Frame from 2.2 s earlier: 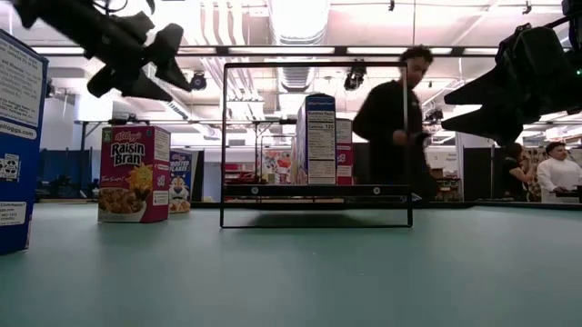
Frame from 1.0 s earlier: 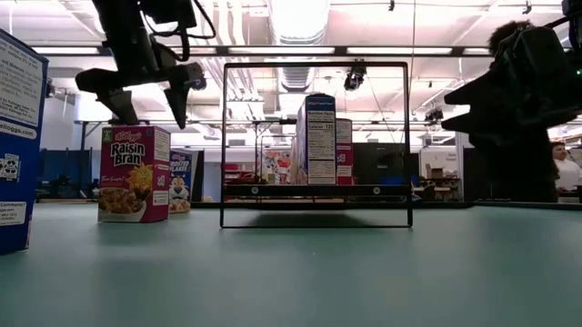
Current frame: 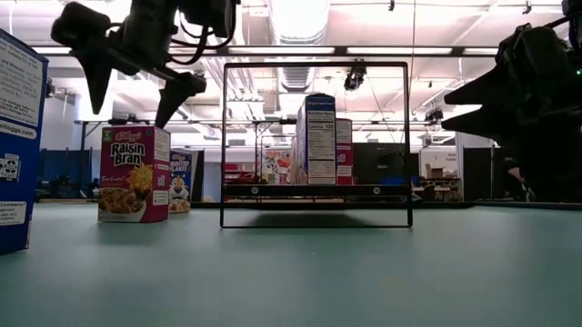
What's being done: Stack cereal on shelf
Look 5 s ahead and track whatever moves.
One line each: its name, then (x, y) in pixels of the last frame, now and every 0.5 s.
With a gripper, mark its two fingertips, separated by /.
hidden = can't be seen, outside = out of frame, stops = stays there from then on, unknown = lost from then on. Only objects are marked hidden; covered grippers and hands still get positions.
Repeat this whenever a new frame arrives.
purple Raisin Bran cereal box: (134, 174) (134, 174) (134, 174) (141, 174) (176, 153) (218, 137) (246, 144) (261, 150) stops
left gripper: (96, 115)/(157, 133) (102, 120)/(157, 135) (113, 144)/(166, 143) (129, 147)/(166, 143) (163, 130)/(190, 124) (202, 116)/(226, 110) (231, 123)/(253, 119) (245, 129)/(267, 124) stops

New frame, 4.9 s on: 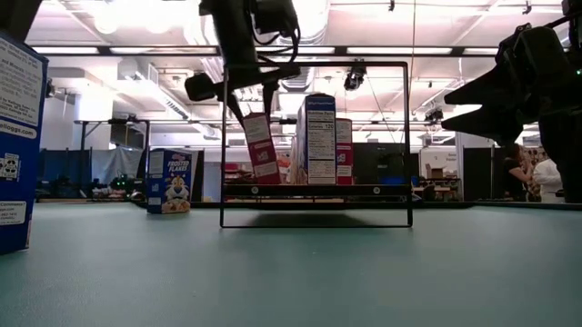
purple Raisin Bran cereal box: (262, 150) (264, 152) (267, 153) (268, 153) (268, 153) (269, 153) (271, 153) stops
left gripper: (246, 131)/(268, 126) (250, 138)/(275, 132) (255, 142)/(283, 134) (258, 139)/(287, 133) (255, 141)/(284, 137) (256, 143)/(283, 138) (257, 144)/(283, 139) (234, 132)/(269, 126) (211, 120)/(254, 112) (185, 110)/(234, 103) (160, 113)/(205, 117)

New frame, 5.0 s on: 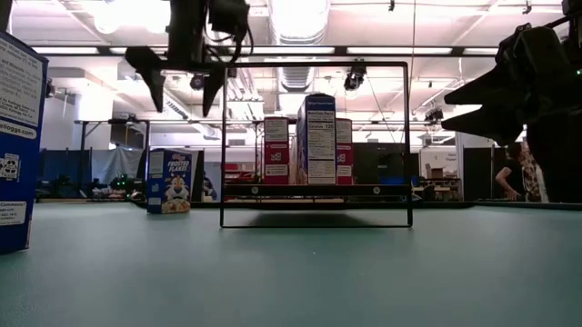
blue Frosted Flakes cereal box: (169, 182) (169, 182) (169, 182) (170, 182) (183, 161) (196, 144) (212, 131) (231, 124) (245, 127) (253, 129) (260, 136)
left gripper: (160, 113)/(205, 117) (145, 145)/(185, 151) (147, 167)/(181, 170) (156, 171)/(179, 174) (168, 143)/(192, 155) (179, 122)/(207, 134) (193, 109)/(222, 116) (210, 106)/(238, 106) (222, 109)/(250, 106) (230, 116)/(259, 108) (236, 124)/(271, 111)

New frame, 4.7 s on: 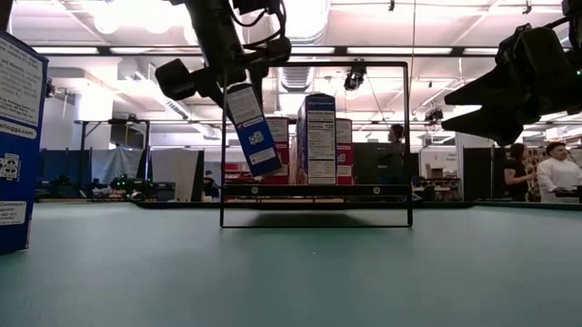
blue Frosted Flakes cereal box: (255, 130) (263, 140) (267, 140) (271, 141) stops
left gripper: (232, 119)/(261, 109) (239, 128)/(278, 113) (248, 132)/(289, 115) (251, 131)/(295, 114) (235, 112)/(276, 99) (218, 94)/(258, 84) (142, 74)/(187, 72) (50, 54)/(102, 60) (6, 43)/(52, 48) (0, 27)/(16, 31) outside

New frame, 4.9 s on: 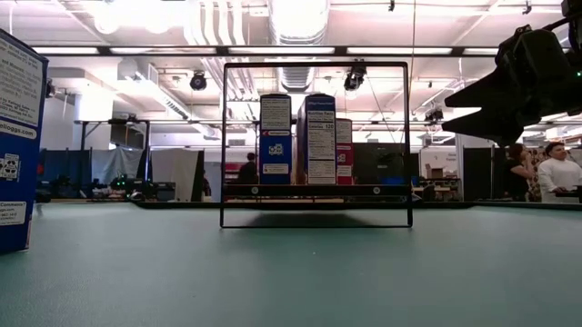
yellow Corn Pops cereal box: hidden hidden hidden hidden hidden (50, 83) (141, 44) (181, 71) (192, 130) (205, 162) (213, 176)
left gripper: outside outside outside outside outside outside outside outside (169, 103)/(208, 107) (187, 139)/(222, 142) (196, 154)/(230, 157)

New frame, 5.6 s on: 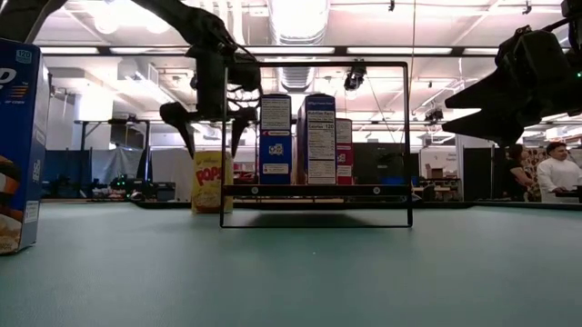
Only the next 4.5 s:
yellow Corn Pops cereal box: (212, 183) (212, 183) (212, 183) (212, 183) (212, 182) (214, 179) (236, 153) (246, 152) (256, 150) (265, 154)
left gripper: (193, 160)/(233, 159) (192, 148)/(226, 144) (198, 154)/(224, 149) (204, 161)/(221, 154) (211, 165)/(219, 157) (217, 165)/(219, 159) (224, 134)/(240, 136) (231, 130)/(248, 130) (239, 127)/(256, 124) (245, 136)/(267, 128)

